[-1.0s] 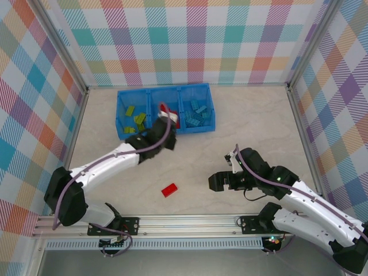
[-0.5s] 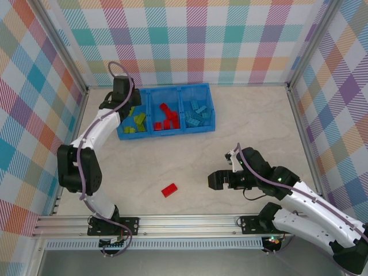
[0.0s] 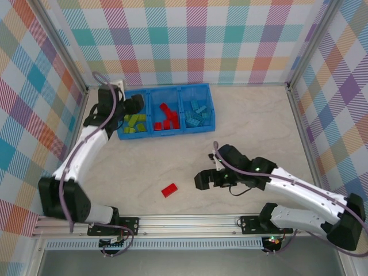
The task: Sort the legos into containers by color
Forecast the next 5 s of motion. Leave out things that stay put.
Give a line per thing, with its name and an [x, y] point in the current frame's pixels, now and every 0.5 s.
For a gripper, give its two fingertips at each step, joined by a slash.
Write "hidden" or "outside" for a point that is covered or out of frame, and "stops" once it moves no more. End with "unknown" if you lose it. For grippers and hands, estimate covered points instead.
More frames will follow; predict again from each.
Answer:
red lego brick: [169, 190] hidden hidden [165, 186] [166, 156] [165, 128] [162, 117] stops
robot's left gripper: [125, 101]/[140, 99] [122, 137]/[142, 146] [125, 165]/[139, 186] [132, 176]/[140, 200] [129, 158]/[145, 175] [127, 153]/[145, 164] [119, 157]/[136, 151] [108, 147]/[129, 143] [115, 144]/[135, 143] [117, 138]/[137, 137] [117, 138]/[137, 137]
robot's right gripper: [197, 183]/[215, 180] [167, 195]/[185, 185] [158, 195]/[176, 184] [163, 191]/[171, 186] [167, 153]/[176, 149] [164, 114]/[173, 112] [160, 108]/[175, 102] [215, 126]/[237, 120] [241, 130]/[261, 130] [244, 138]/[263, 139] [241, 137]/[260, 136]

